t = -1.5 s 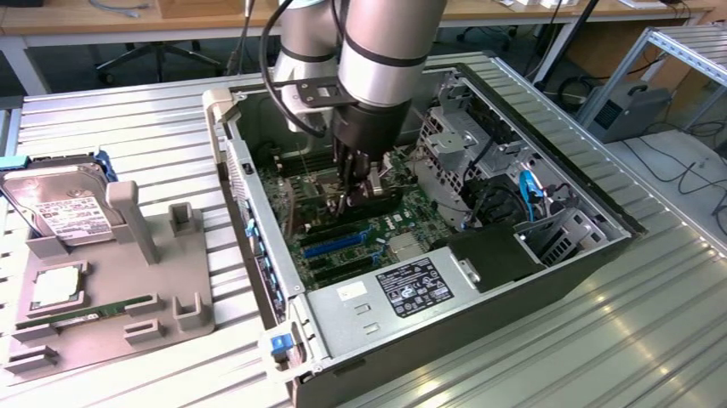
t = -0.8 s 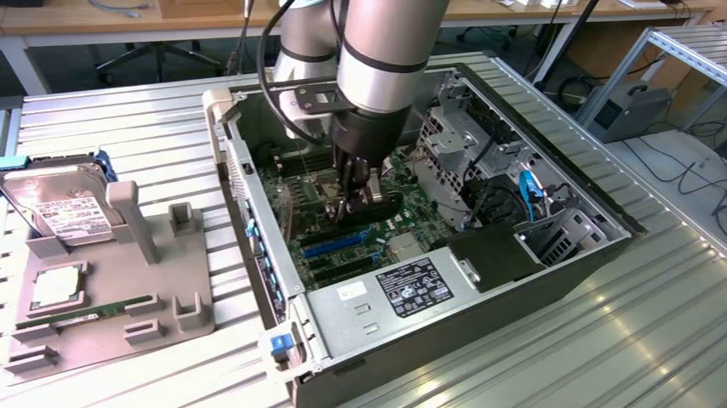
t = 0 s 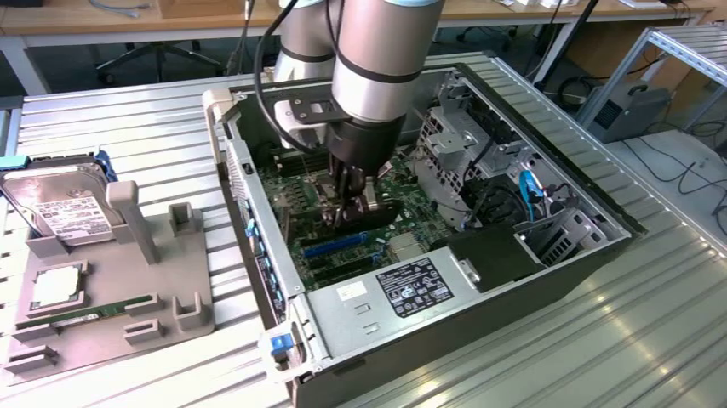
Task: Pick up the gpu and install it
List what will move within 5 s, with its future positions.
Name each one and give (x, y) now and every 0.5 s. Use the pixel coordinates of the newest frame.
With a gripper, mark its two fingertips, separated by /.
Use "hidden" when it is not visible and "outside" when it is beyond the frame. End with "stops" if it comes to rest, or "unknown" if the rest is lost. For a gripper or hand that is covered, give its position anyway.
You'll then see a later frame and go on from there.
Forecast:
gripper: (341, 212)/(345, 223) (337, 215)/(341, 226) (336, 218)/(340, 229) stops

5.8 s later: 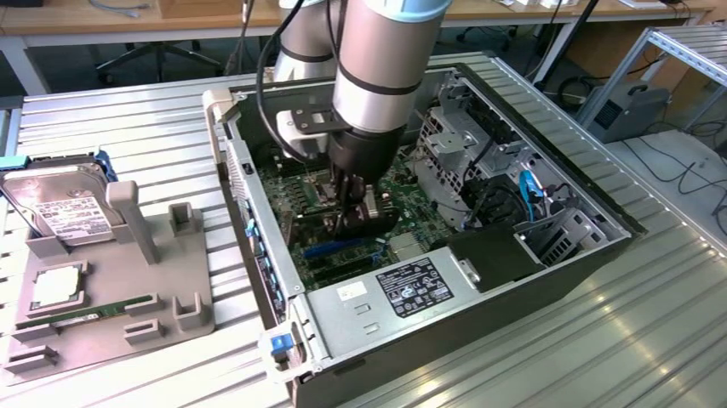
black graphics card: (342, 230) (348, 227) (350, 225) (354, 223) (360, 221) (360, 221) (359, 221) (356, 222) (351, 224) (346, 226) (341, 228)
gripper: (341, 219)/(345, 230) (345, 215)/(349, 226) (348, 213)/(352, 223) (351, 212)/(355, 223) (358, 210)/(362, 221) (358, 210)/(363, 221) (358, 212)/(362, 223) (356, 212)/(361, 222) (350, 213)/(354, 223) (343, 215)/(347, 226) (338, 217)/(342, 228)

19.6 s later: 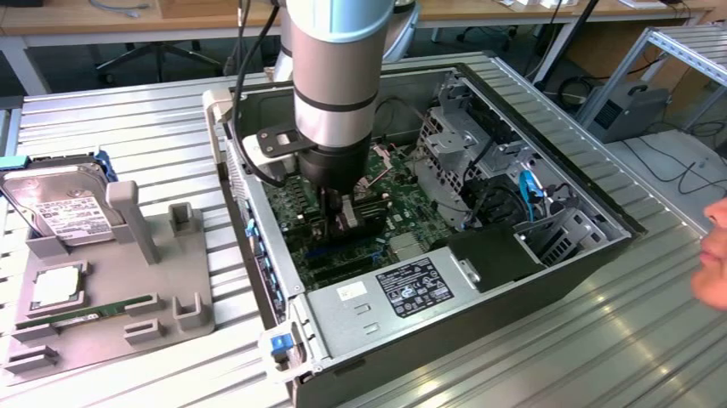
gripper: (327, 227)/(332, 237) (327, 227)/(332, 238) (327, 227)/(332, 238) (327, 228)/(332, 238) (327, 229)/(332, 239) (327, 229)/(332, 239) (326, 227)/(333, 241) (325, 225)/(334, 243) (326, 220)/(334, 239) (326, 212)/(334, 230) (328, 206)/(336, 224)

